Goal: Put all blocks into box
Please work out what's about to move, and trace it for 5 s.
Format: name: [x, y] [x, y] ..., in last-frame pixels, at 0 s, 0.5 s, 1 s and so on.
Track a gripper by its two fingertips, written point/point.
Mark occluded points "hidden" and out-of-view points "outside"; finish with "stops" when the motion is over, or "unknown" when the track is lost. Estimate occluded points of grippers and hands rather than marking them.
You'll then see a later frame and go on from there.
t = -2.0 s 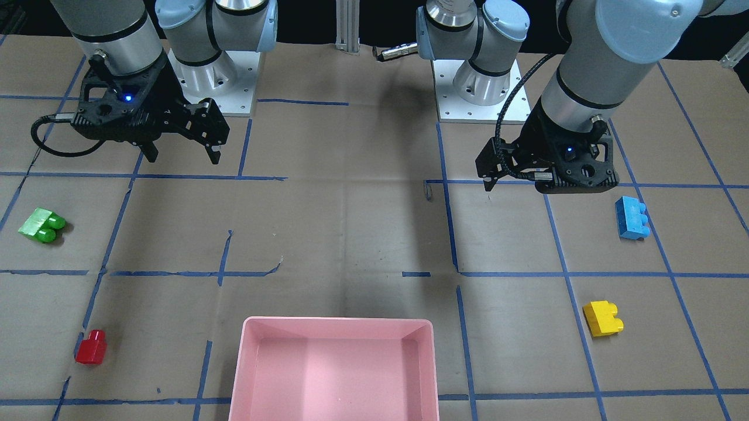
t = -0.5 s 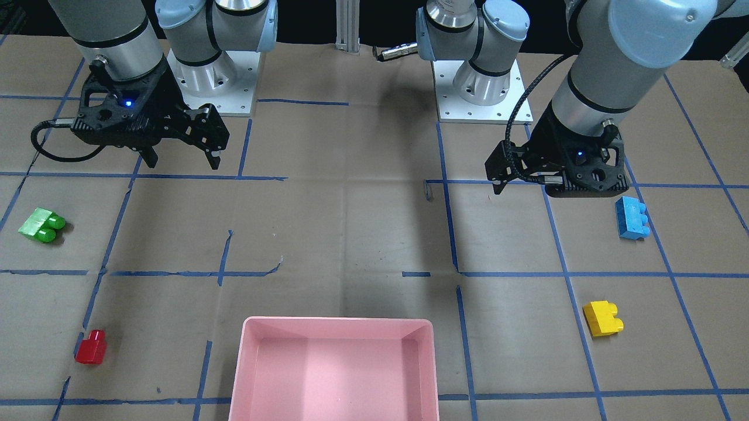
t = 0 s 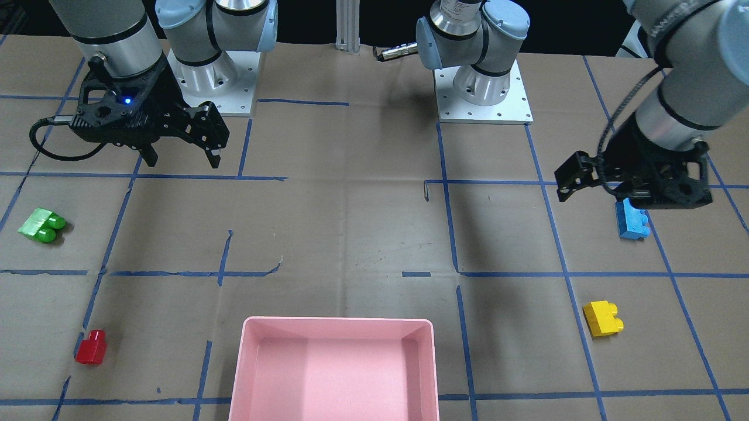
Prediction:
blue block: [633, 218] [633, 218] [633, 218] [633, 218] [633, 218] [633, 218] [634, 218] [638, 220] [645, 222] [669, 223] [643, 255]
robot's left gripper: [650, 195]/[600, 195] [719, 190]/[674, 186] [729, 204]/[686, 197] [693, 216]/[653, 209] [667, 225]/[628, 216] [652, 229]/[615, 217] [646, 229]/[611, 216] [641, 227]/[617, 219] [655, 229]/[630, 221] [690, 230]/[660, 223] [668, 258]/[637, 253]
robot's right gripper: [216, 167]/[159, 165] [205, 180]/[146, 179] [102, 193]/[40, 197] [36, 186]/outside [42, 207]/outside [54, 217]/[11, 214] [59, 224]/[18, 222] [54, 224]/[14, 220] [56, 225]/[17, 221] [60, 225]/[21, 222] [59, 228]/[25, 224]

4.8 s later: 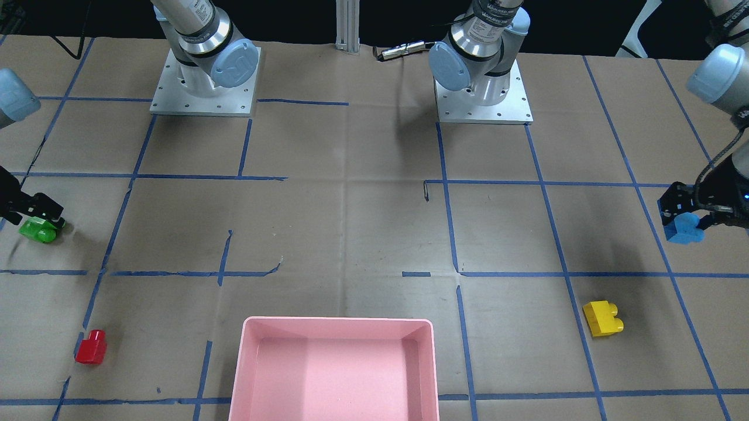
blue block: [682, 223] [594, 294] [505, 354] [413, 388] [396, 396] stops
green block: [42, 226] [35, 226] [29, 227] hidden hidden hidden [211, 377] [259, 378] [339, 380] stops
robot's left gripper: [690, 240]/[659, 234] [626, 288]/[593, 286] [532, 368]/[494, 368] [435, 394]/[400, 396] [410, 393]/[375, 395] [431, 392]/[373, 395] [521, 400]/[459, 402] [615, 387]/[555, 388] [686, 346]/[633, 344] [674, 324]/[628, 321] [650, 325]/[608, 327]
robot's right gripper: [61, 226]/[22, 223] [55, 228]/[28, 226] [43, 227]/[16, 224] [5, 227]/outside outside [24, 279]/outside [152, 321]/[105, 334] [320, 372]/[279, 388] [361, 363]/[324, 376] [362, 360]/[306, 379] [268, 368]/[202, 385]

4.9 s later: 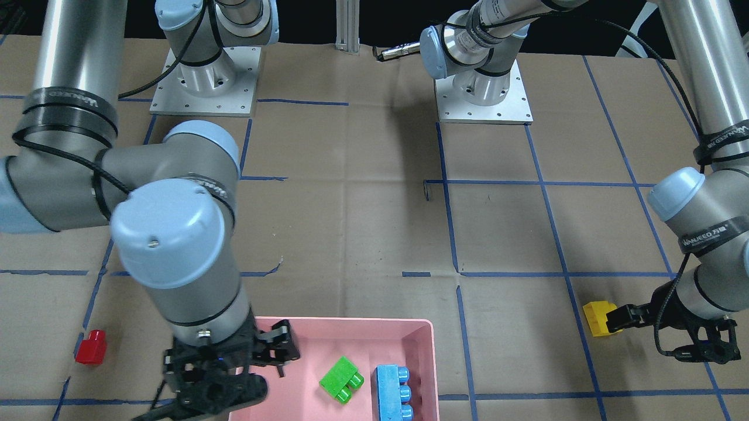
yellow block: [603, 318] [603, 318] [603, 318] [609, 322] [620, 328] [631, 335] [630, 354] [556, 373] [413, 391] [363, 391] [360, 396]
red block: [91, 347] [91, 347] [91, 347] [91, 347] [91, 347] [91, 347] [91, 347] [88, 350] [81, 355] [77, 337] [129, 344]
robot's left gripper: [652, 325]/[610, 327] [633, 321]/[594, 324] [623, 317]/[586, 320] [617, 311]/[581, 314] [610, 316]/[598, 318] [627, 328]/[621, 329] [644, 337]/[638, 337] [570, 379]/[563, 378] [416, 383]/[409, 383] [365, 374]/[352, 373] [435, 378]/[380, 377]
robot's right gripper: [282, 369]/[218, 386] [177, 334]/[112, 341] [122, 318]/[68, 315] [121, 319]/[73, 315] [118, 328]/[72, 322] [114, 342]/[68, 337] [115, 346]/[70, 341] [113, 349]/[87, 347] [99, 353]/[81, 353] [95, 333]/[75, 334] [99, 340]/[77, 343]

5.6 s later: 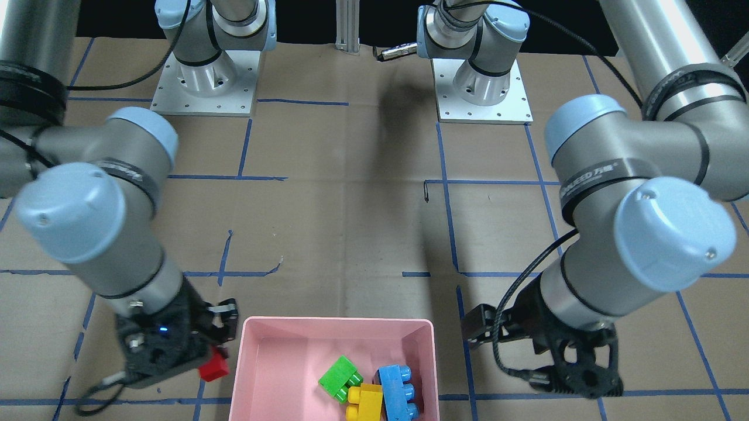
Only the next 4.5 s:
red block: [213, 363] [305, 401] hidden hidden hidden hidden [324, 419] stops
robot's left gripper: [544, 329]/[485, 324] [559, 239]/[502, 234] [558, 200]/[500, 197] [549, 193]/[491, 190] [547, 193]/[489, 190] stops
robot's right gripper: [261, 355]/[240, 364] [337, 382]/[317, 392] [358, 400]/outside [359, 397]/outside [345, 366]/[288, 394] [300, 250]/[242, 270] [248, 169]/[189, 181] [243, 159]/[187, 167] stops

